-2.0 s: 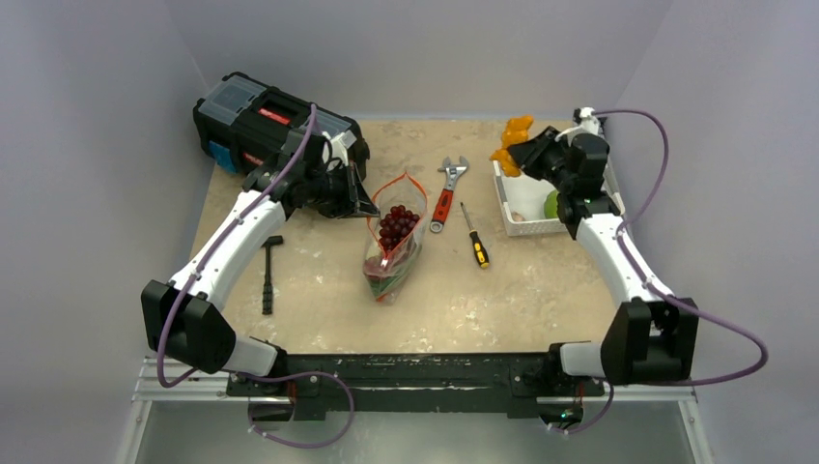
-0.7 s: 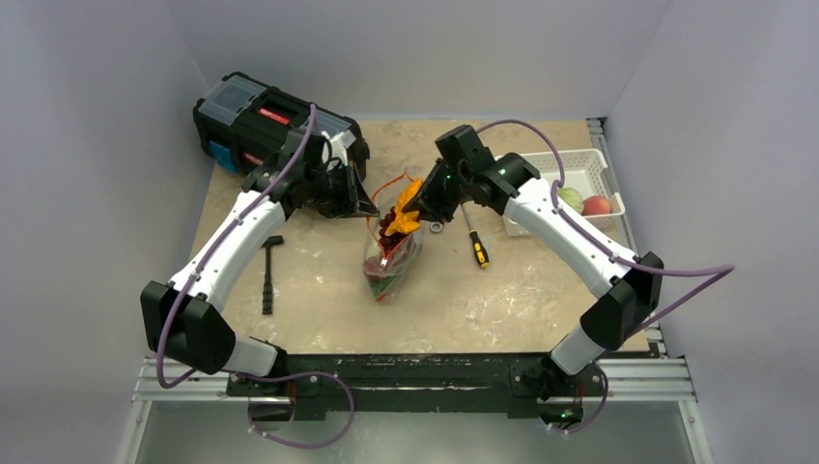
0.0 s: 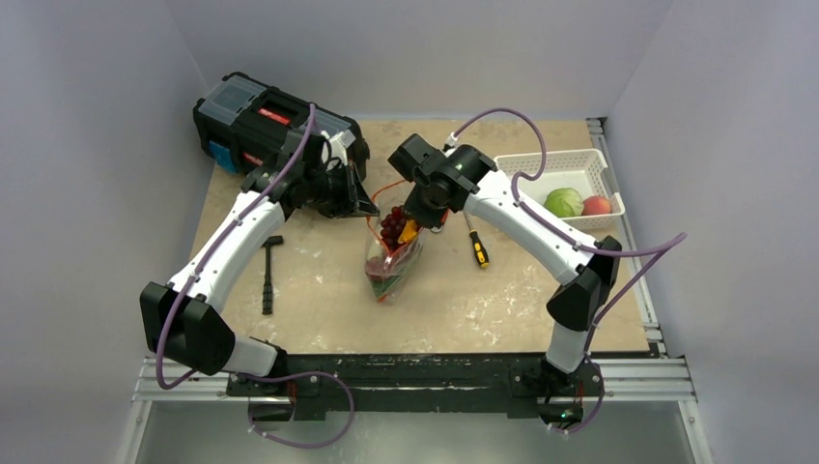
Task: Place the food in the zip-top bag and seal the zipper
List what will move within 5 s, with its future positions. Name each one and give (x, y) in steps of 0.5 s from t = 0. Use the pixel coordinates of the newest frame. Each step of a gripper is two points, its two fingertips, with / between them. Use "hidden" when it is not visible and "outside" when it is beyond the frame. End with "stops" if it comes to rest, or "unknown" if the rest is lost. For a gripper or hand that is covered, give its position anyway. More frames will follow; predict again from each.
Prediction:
lumpy orange food piece: (407, 231) (406, 241) (407, 246) (405, 252) stops
robot's right gripper: (413, 218)/(416, 220) (412, 231)/(415, 233) (415, 237)/(418, 238) (402, 235)/(422, 243) (397, 196)/(427, 205) (523, 139)/(547, 155) (538, 173)/(555, 186) (517, 205)/(533, 215) (512, 211)/(526, 220) (512, 211)/(528, 221) (522, 214)/(532, 218)

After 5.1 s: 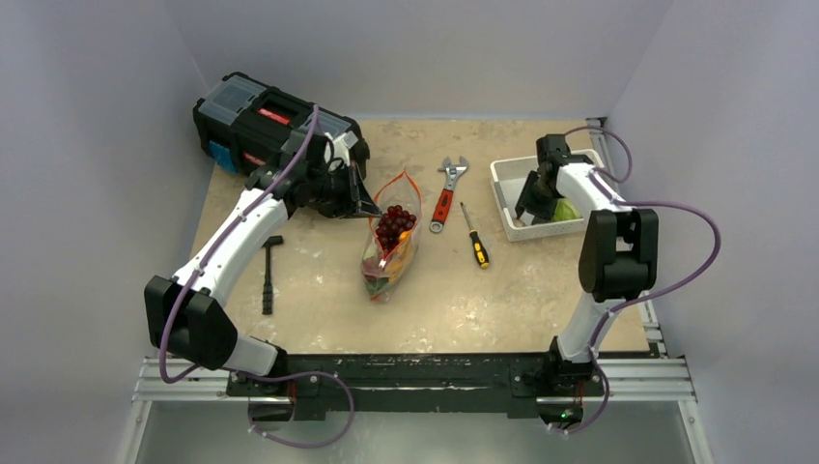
small beige garlic: (518, 222) (518, 226) (517, 231) (516, 230) (517, 230) (517, 231) (517, 231) (518, 234) (519, 233) (501, 212) (446, 169)
robot's right gripper: (521, 217)/(530, 221) (512, 221)/(525, 227) (510, 224)/(523, 231) (511, 224)/(520, 229) (522, 200)/(522, 200) (527, 186)/(534, 190) (512, 220)/(525, 229) (506, 225)/(523, 238) (510, 229)/(523, 240) (517, 205)/(527, 214) (458, 157)/(468, 160)

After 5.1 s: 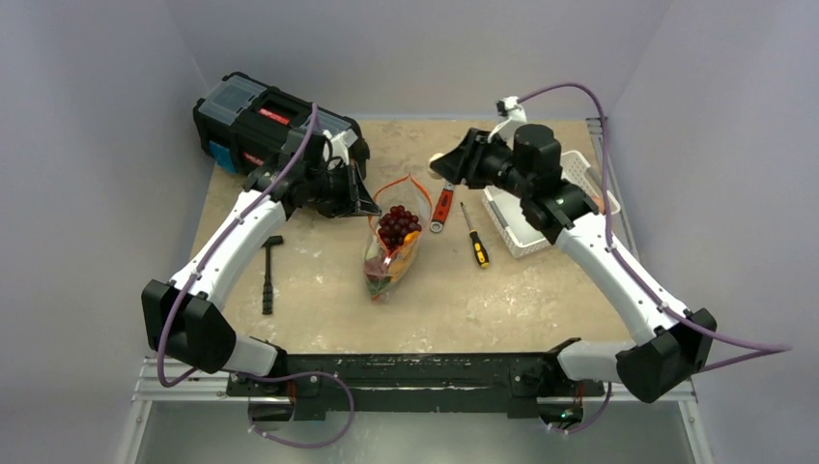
small beige garlic: (438, 163) (382, 208) (386, 227) (383, 238) stops
red peach: (590, 208) (590, 208) (590, 208) (590, 208) hidden (590, 208) (590, 208) (590, 209) (590, 210) (585, 204) (552, 168)
robot's right gripper: (439, 163)/(449, 163) (381, 210)/(393, 205) (382, 214)/(406, 204) (413, 189)/(443, 184) (535, 147)/(569, 170) (577, 173)/(602, 198) (584, 176)/(605, 200) (582, 185)/(603, 209) (579, 197)/(599, 218) (578, 196)/(593, 212) (549, 155)/(568, 170)

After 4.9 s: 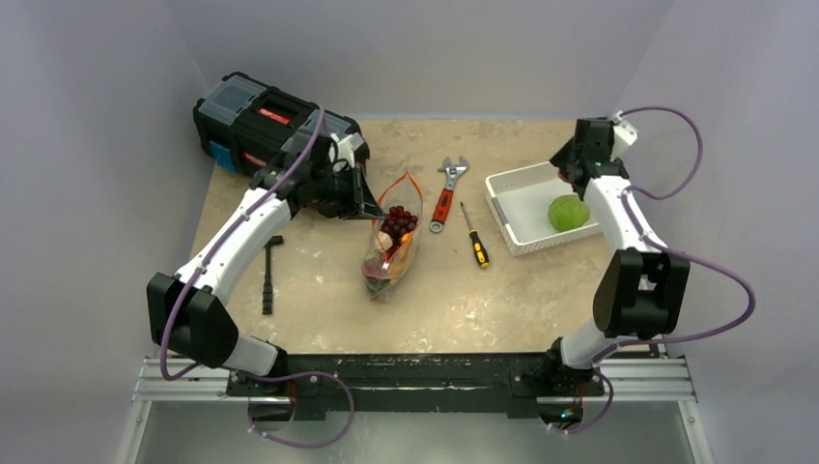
clear zip-top bag with orange zipper: (393, 236) (392, 235) (389, 237) (389, 237) (390, 237) (390, 237) (389, 236) (385, 238) (359, 253) (354, 264) (355, 264)
lumpy orange food piece: (401, 255) (398, 254) (397, 255) (397, 255) (399, 257) (399, 257) (398, 256) (400, 252) (378, 256) (367, 260) (368, 260)
small beige garlic: (383, 241) (381, 241) (380, 241) (380, 241) (379, 241) (378, 241) (376, 240) hidden (343, 260) hidden hidden
red peach: (568, 170) (433, 148) (388, 189) (393, 192) (395, 211) (395, 218) (396, 218) (396, 224) (361, 233) (347, 240) (347, 240)
bunch of dark red grapes: (398, 228) (397, 228) (393, 231) (393, 231) (393, 233) (391, 233) (388, 233) (379, 236) (357, 254) (354, 264) (355, 264)
robot's left gripper: (385, 216)/(385, 216) (385, 216)/(385, 216) (383, 215)/(383, 215) (382, 215)/(382, 215) (379, 212)/(379, 212) (378, 212)/(378, 212) (376, 212)/(376, 212) (362, 224)/(362, 224) (330, 257)/(330, 257) (297, 245)/(322, 242) (346, 235)/(363, 279)
robot's right gripper: (563, 161)/(580, 177) (424, 158)/(447, 153) (382, 204)/(404, 189) (386, 206)/(410, 190) (386, 222)/(416, 199) (394, 218)/(430, 198) (371, 289)/(409, 269) (375, 273)/(402, 263) (380, 281)/(380, 281) (381, 294)/(381, 294) (385, 293)/(385, 293)

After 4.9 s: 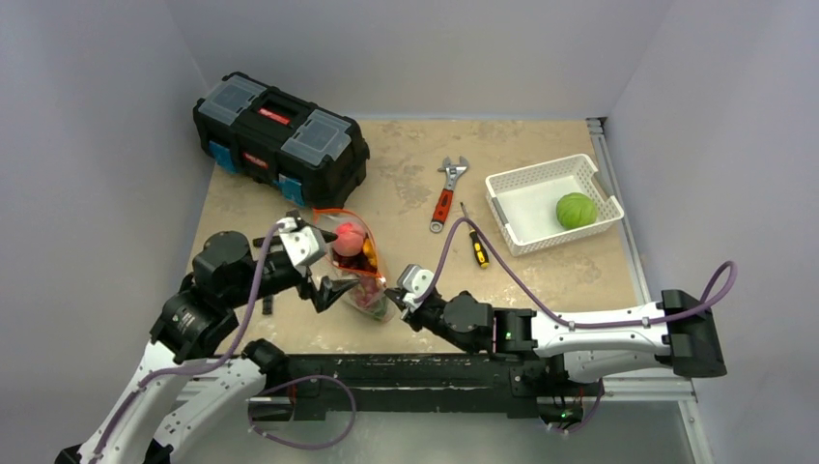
lumpy orange food piece: (367, 260) (371, 260) (374, 253) (372, 253) (377, 257) (380, 259) (383, 262) stops
bunch of dark red grapes: (354, 264) (358, 268) (362, 265) (363, 265) (367, 267) stops
robot's left gripper: (339, 237)/(359, 277) (367, 238)/(375, 274) (370, 260)/(370, 261) (371, 258)/(371, 258) (381, 255)/(381, 255) (379, 217)/(388, 256) (385, 239)/(386, 274) (379, 234)/(381, 258) (381, 239)/(383, 256) (380, 245)/(381, 254) (379, 247)/(379, 247)
robot's right gripper: (385, 292)/(385, 292) (382, 296)/(382, 296) (378, 301)/(392, 284) (385, 270)/(406, 252) (388, 262)/(391, 259) (387, 261)/(387, 261) (389, 263)/(389, 263) (388, 267)/(388, 267) (384, 269)/(384, 269) (386, 269)/(386, 269) (387, 267)/(401, 250)

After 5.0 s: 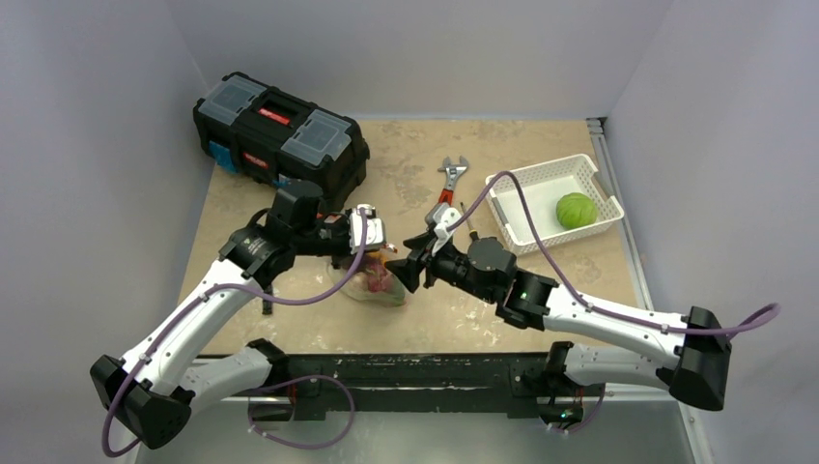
robot's right gripper: (387, 263)/(402, 245) (387, 245)/(396, 236) (391, 249)/(395, 245) (390, 249)/(391, 248) (383, 249)/(383, 248) (375, 253)/(381, 245) (382, 263)/(391, 251) (388, 251)/(390, 249) stops

